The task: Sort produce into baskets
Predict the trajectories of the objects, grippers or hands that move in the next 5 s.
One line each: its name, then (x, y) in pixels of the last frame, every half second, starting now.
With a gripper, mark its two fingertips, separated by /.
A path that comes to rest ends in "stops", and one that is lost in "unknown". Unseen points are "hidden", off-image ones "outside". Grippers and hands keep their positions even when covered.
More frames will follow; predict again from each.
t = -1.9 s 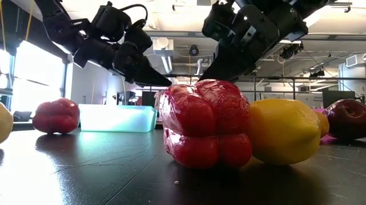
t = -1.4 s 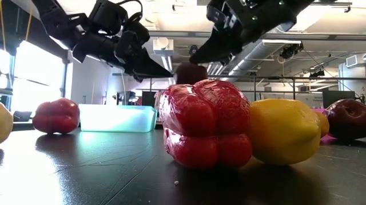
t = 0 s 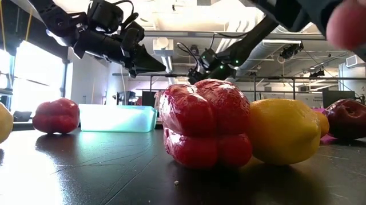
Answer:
robot's left gripper: (166, 69)/(166, 69) (165, 72)/(165, 72) (168, 64)/(168, 64) (170, 56)/(170, 56) (172, 63)/(172, 63) (172, 64)/(172, 64) (172, 64)/(172, 64) (172, 65)/(172, 65) (172, 65)/(172, 65) (171, 67)/(171, 67) (170, 72)/(170, 72)
robot's right gripper: (182, 105)/(182, 105) (181, 104)/(183, 105) (178, 82)/(178, 82) (201, 78)/(201, 78) (232, 74)/(232, 74) (247, 72)/(250, 80) (238, 82)/(243, 99) (237, 100)/(247, 112) (232, 111)/(244, 119) (245, 123)/(255, 130) (255, 101)/(258, 105)

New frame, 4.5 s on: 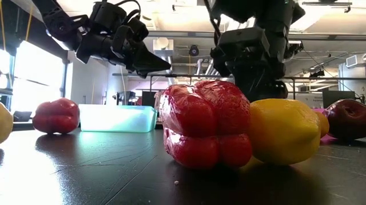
robot's left gripper: (171, 67)/(171, 67) (170, 72)/(170, 72) stops
robot's right gripper: (245, 123)/(255, 130) (255, 101)/(258, 105) (276, 90)/(280, 89) (278, 113)/(284, 113) (277, 116)/(287, 113) (271, 97)/(277, 95) (275, 83)/(275, 84) (344, 65)/(344, 66) outside outside outside

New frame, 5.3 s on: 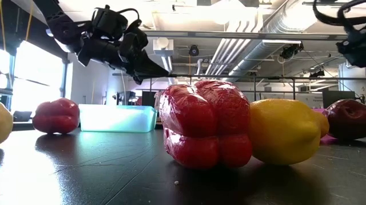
red bell pepper: hidden (280, 96) (213, 81) (197, 75) (195, 73) (191, 72) (174, 75) (146, 88) hidden hidden hidden
robot's left gripper: (169, 74)/(169, 74) (169, 66)/(169, 66) (171, 58)/(171, 57) (192, 54)/(192, 49) (198, 63)/(199, 59) (198, 61)/(198, 61) (181, 64)/(181, 64) (145, 79)/(145, 79) (125, 92)/(125, 92) (124, 107)/(124, 107) (124, 100)/(129, 100)
robot's right gripper: outside (274, 91)/(282, 95) (204, 81)/(206, 82) (197, 75)/(197, 73) (196, 73)/(194, 70) (194, 70)/(192, 68) (193, 70)/(196, 66) (195, 74)/(199, 71) stops

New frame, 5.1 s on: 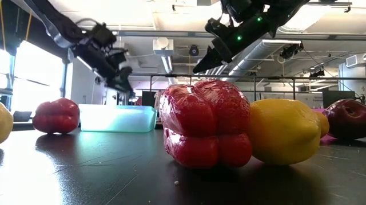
dark red apple: hidden hidden hidden hidden hidden hidden hidden hidden (47, 66) (153, 66) (173, 84)
robot's left gripper: (127, 92)/(133, 92) (138, 61)/(139, 59) (103, 45)/(103, 44) outside outside outside outside outside (53, 68)/(38, 60) (151, 67)/(152, 61) (173, 92)/(176, 86)
robot's right gripper: (194, 72)/(197, 71) (181, 91)/(181, 91) (167, 84)/(167, 84) (166, 84)/(166, 84) (166, 85)/(166, 85) (168, 88)/(168, 88) (168, 88)/(168, 88) (168, 88)/(168, 88) (169, 86)/(169, 86) (173, 79)/(173, 79) (196, 78)/(196, 78)

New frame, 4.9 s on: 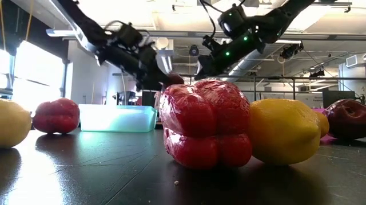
small orange fruit: (314, 125) (314, 125) (314, 125) (314, 125) (314, 125) (314, 125) (314, 125) (314, 125) hidden hidden (266, 103)
robot's left gripper: (168, 89)/(171, 83) (179, 105)/(184, 104) (181, 107)/(186, 106) (178, 102)/(182, 101) (172, 82)/(172, 82) (160, 71)/(160, 71) (160, 71)/(160, 71) (160, 72)/(160, 72) stops
robot's right gripper: (195, 79)/(195, 79) (199, 82)/(199, 82) (204, 88)/(204, 88) (201, 87)/(201, 87) (195, 79)/(195, 79) (225, 102)/(225, 102) (308, 103)/(305, 103) (322, 114)/(291, 108) (323, 129)/(288, 122) (297, 121)/(285, 119) (268, 101)/(273, 102)

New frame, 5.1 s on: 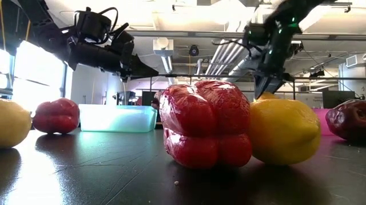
small orange fruit: (266, 103) (266, 90) (287, 100) hidden hidden hidden hidden hidden hidden hidden hidden
robot's left gripper: (159, 74)/(159, 74) (158, 76)/(159, 76) (159, 76)/(159, 76) (159, 76)/(159, 76) (158, 78)/(158, 78) (158, 78)/(158, 78) (151, 70)/(151, 70) (111, 64)/(111, 63) (57, 78)/(57, 72) (74, 92)/(74, 89) (68, 107)/(68, 107)
robot's right gripper: (263, 101)/(270, 102) (259, 86)/(265, 87) (280, 98)/(287, 96) (288, 110)/(295, 106) (288, 116)/(297, 110) (277, 99)/(288, 91) (247, 88)/(248, 88) (232, 87)/(232, 87) stops

